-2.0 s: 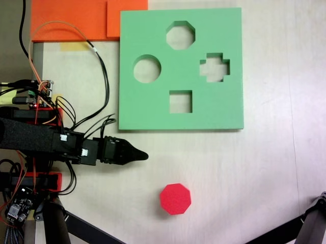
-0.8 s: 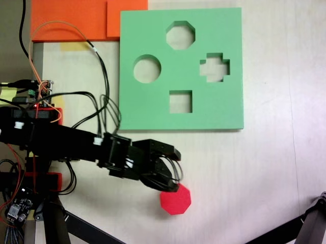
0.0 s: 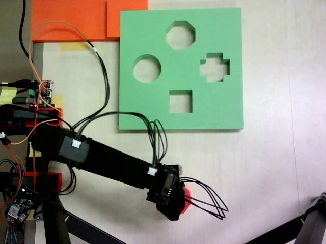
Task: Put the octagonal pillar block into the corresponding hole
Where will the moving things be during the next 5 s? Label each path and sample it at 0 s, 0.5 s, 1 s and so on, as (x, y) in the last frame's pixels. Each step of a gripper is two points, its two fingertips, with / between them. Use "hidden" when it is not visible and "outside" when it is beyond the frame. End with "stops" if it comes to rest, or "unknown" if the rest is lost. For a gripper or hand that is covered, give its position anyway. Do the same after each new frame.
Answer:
red octagonal pillar block: (175, 199) (175, 199) (175, 199) (174, 199) (170, 199) (174, 173) (175, 107) (162, 50) (171, 40) (175, 36) (179, 31)
black robot gripper: (179, 175)/(174, 217) (175, 179)/(169, 217) (178, 180)/(175, 219) (180, 182)/(176, 219) (176, 184)/(170, 215) (178, 155)/(170, 188) (175, 87)/(168, 123) (160, 30)/(156, 65) (171, 21)/(165, 56) (174, 18)/(168, 52) (177, 14)/(171, 48)

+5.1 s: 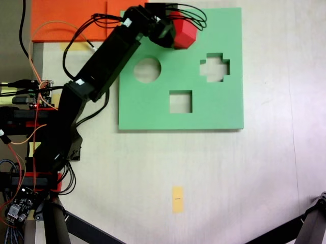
red octagonal pillar block: (179, 30) (177, 31) (175, 31) (170, 30) (158, 31) (153, 38) (159, 38) (170, 32) (180, 31) stops
black robot gripper: (178, 13)/(172, 47) (172, 12)/(166, 47) (167, 11)/(161, 47) (162, 10)/(158, 46) (151, 11)/(148, 47) (151, 17)/(146, 53) (162, 20)/(159, 54) (173, 13)/(172, 47) (184, 14)/(185, 48) (182, 11)/(187, 44) (181, 11)/(188, 45)

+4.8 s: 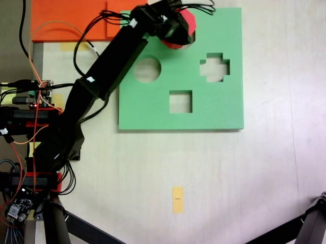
red octagonal pillar block: (178, 28) (181, 32) (182, 34) (182, 33) (181, 28) (180, 30) stops
black robot gripper: (180, 10)/(188, 43) (183, 13)/(189, 47) (185, 15)/(188, 49) (184, 15)/(184, 50) (179, 10)/(176, 46) (178, 11)/(174, 47) (178, 13)/(174, 49) (183, 16)/(179, 56) (178, 22)/(188, 66) (180, 119)/(187, 158) (167, 149)/(170, 172)

